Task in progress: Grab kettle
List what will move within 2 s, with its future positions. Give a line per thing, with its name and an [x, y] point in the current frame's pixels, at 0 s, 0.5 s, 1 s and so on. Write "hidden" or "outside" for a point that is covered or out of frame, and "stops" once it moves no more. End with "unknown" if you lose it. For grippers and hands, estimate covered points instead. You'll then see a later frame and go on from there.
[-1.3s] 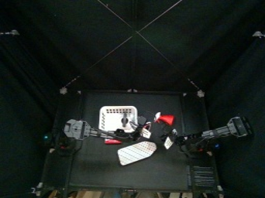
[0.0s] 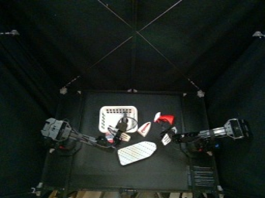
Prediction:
robot's left gripper: [124, 127] [123, 120] [125, 121] [126, 120] [124, 118]

